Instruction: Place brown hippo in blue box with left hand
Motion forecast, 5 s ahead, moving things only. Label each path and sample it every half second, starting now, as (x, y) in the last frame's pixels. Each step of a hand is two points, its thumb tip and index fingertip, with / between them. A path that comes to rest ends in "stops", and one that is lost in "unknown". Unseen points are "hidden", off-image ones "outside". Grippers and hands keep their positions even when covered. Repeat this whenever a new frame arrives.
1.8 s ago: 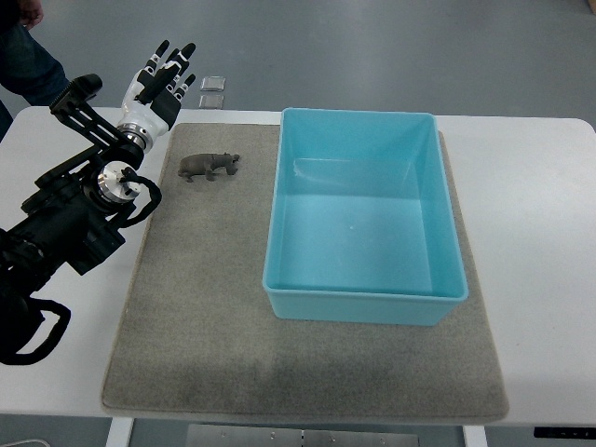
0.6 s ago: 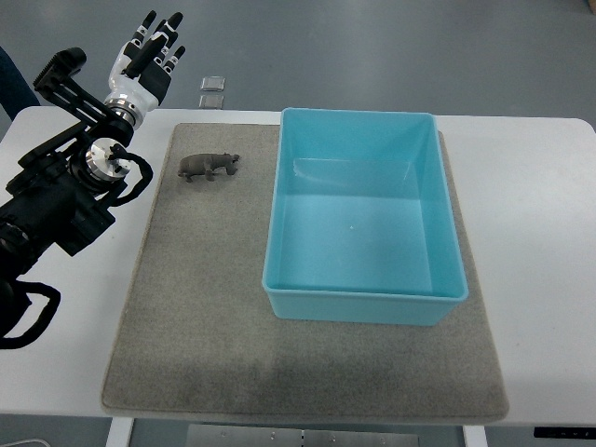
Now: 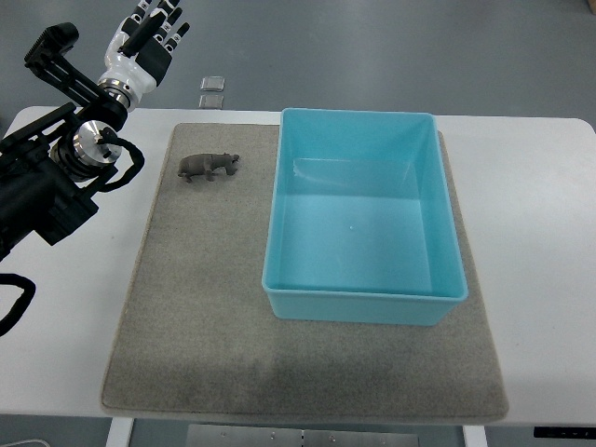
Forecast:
brown toy hippo: (209, 166) (209, 166) (209, 166) (209, 166) (209, 166) (209, 166) (209, 166) (212, 167) (217, 148) (241, 118) (286, 112)
black and white robot hand: (178, 0)/(153, 0) (206, 24)/(180, 1) (227, 55)/(204, 12) (217, 116)/(216, 64) (207, 168)/(226, 110) (196, 184)/(225, 130) (196, 185)/(225, 141) (198, 178)/(218, 155) (202, 158)/(220, 139) (225, 129)/(246, 108) (270, 123)/(293, 101)

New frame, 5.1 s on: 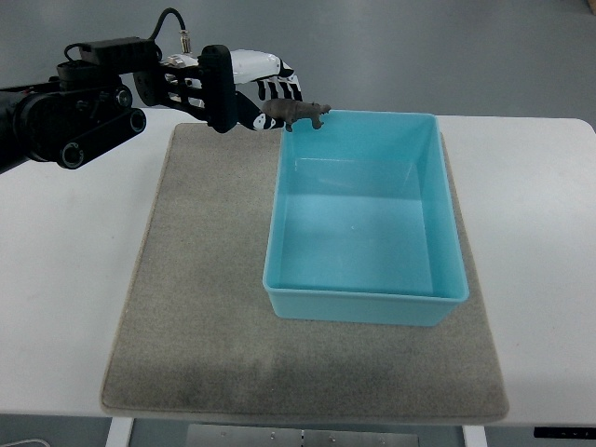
brown toy hippo: (294, 113) (321, 125) (329, 161) (334, 166) stops
black and white robot hand: (277, 124)/(301, 102) (303, 136)/(327, 114) (317, 153)/(346, 119) (300, 143)/(332, 99) (260, 110)/(271, 62) (209, 67)/(185, 18) (184, 44)/(145, 10) (186, 41)/(151, 28) (198, 27)/(176, 24) (211, 21)/(197, 16) (220, 10)/(209, 5)

